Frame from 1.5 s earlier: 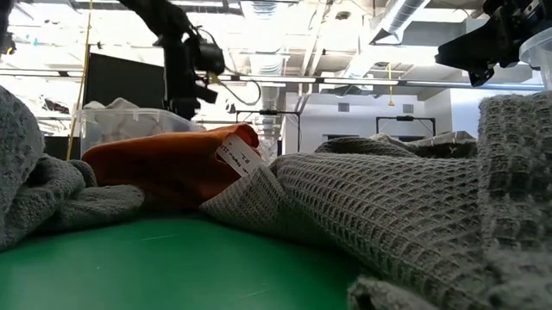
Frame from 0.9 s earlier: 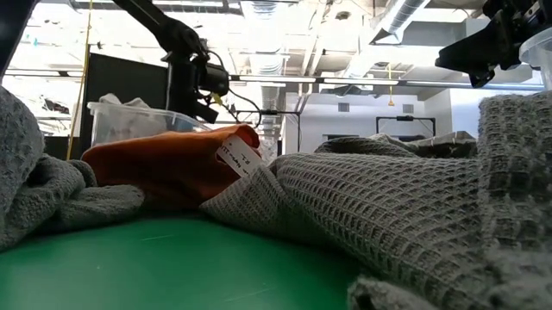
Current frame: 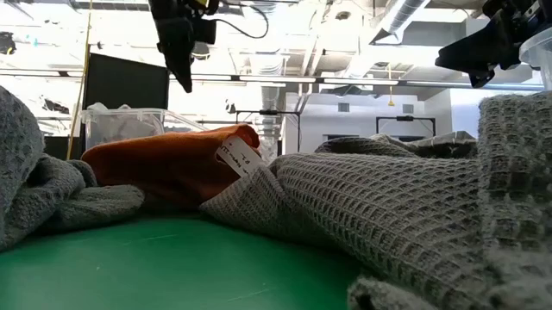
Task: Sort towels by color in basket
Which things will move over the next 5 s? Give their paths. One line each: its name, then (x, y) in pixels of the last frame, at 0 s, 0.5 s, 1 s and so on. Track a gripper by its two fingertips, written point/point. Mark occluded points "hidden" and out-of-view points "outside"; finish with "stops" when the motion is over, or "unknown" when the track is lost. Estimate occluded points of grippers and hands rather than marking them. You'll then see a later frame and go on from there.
white waffle towel: (388, 148) (388, 148) (388, 148) (388, 148) (388, 148) (388, 148) (388, 149) (383, 151) (353, 127) (268, 70) (204, 42)
robot's left gripper: (190, 91)/(189, 87) (187, 71)/(178, 62) (175, 44)/(161, 35) (175, 27)/(159, 17) (227, 16)/(218, 9) (324, 67)/(328, 68) (369, 128)/(383, 131) (363, 168)/(377, 177) (353, 139)/(353, 140) (279, 25)/(279, 25) outside
robot's right gripper: (438, 54)/(434, 62) (436, 49)/(432, 58) (427, 22)/(423, 33) (400, 17)/(398, 27) (394, 39)/(387, 52) (439, 83)/(430, 92) (443, 88)/(435, 96) (440, 87)/(433, 95) (440, 95)/(434, 103) (439, 95)/(433, 102) (430, 86)/(424, 96)

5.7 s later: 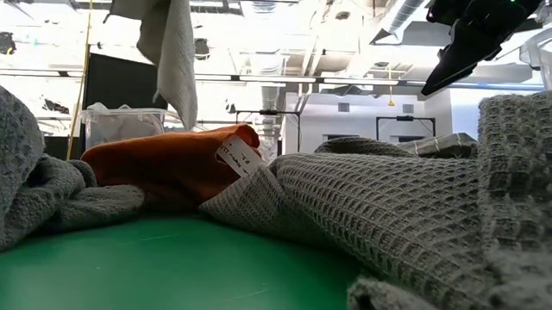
white waffle towel: (164, 43) (174, 53) (164, 47) (116, 47) (145, 71) (152, 96) (152, 118) (146, 135) (145, 141) (145, 137) (145, 136)
robot's left gripper: outside (192, 39)/(192, 39) outside outside (167, 34)/(167, 34) (180, 80)/(180, 80) (179, 118)/(179, 118) (161, 164)/(161, 164) (158, 177)/(158, 178) (165, 144)/(165, 145) (169, 94)/(171, 94)

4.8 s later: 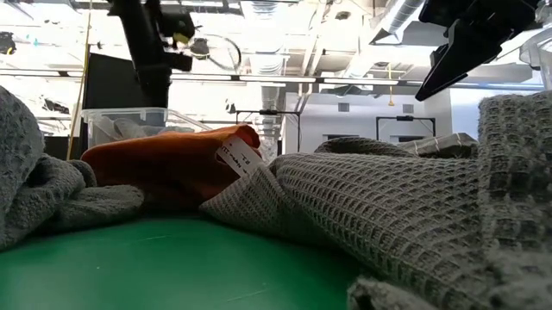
dark grey plaid towel: (440, 150) (440, 150) (440, 150) (440, 150) (439, 150) (438, 150) (431, 146) (418, 137) (408, 117) (409, 93) (418, 86)
robot's left gripper: (165, 117)/(166, 117) (183, 61)/(184, 55) (198, 41)/(191, 30) (223, 54)/(210, 41) (224, 68)/(216, 59) stops
robot's right gripper: (424, 87)/(416, 98) (409, 93)/(408, 98) (422, 119)/(423, 121) (439, 136)/(441, 135) (437, 154)/(437, 151) (430, 149)/(430, 149) (427, 147)/(427, 147) (410, 123)/(410, 122) (397, 87)/(397, 87) (397, 13)/(397, 13) outside

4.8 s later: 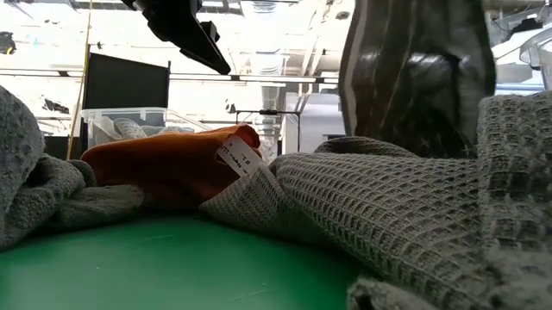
dark grey plaid towel: (417, 77) (418, 99) (418, 121) (421, 138) (427, 151) (429, 151) (424, 145) (425, 147) (426, 150) (428, 153) (435, 157)
robot's right gripper: outside outside (405, 76)/(405, 76) (399, 133)/(398, 133) (392, 148)/(391, 148) (402, 145)/(400, 146) (401, 128)/(392, 133) (407, 126)/(392, 133) (409, 126)/(394, 134) (423, 162)/(406, 165) (427, 195)/(416, 194)

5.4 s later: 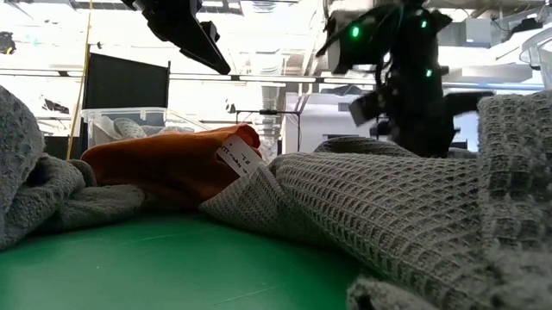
dark grey plaid towel: (440, 161) (424, 82) (470, 77) (483, 99) (485, 103) stops
robot's right gripper: (426, 183)/(426, 183) (406, 35)/(405, 36) outside outside outside outside outside (483, 22)/(463, 51) (471, 113)/(456, 121) (467, 150)/(464, 151) (469, 135)/(468, 135)

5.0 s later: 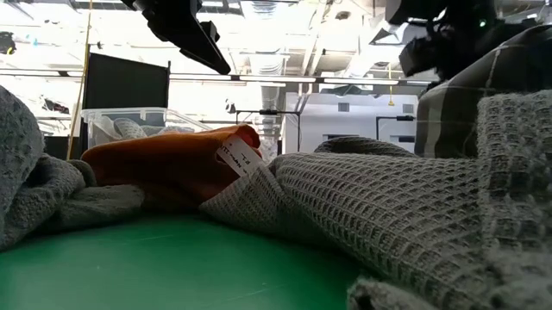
dark grey plaid towel: (485, 103) (483, 82) (489, 83) (497, 90) (505, 96) (508, 101) stops
robot's right gripper: (469, 135)/(468, 135) (470, 35)/(470, 35) outside outside outside outside outside outside (452, 93)/(442, 114) (452, 145)/(447, 162) (470, 180)/(464, 192)

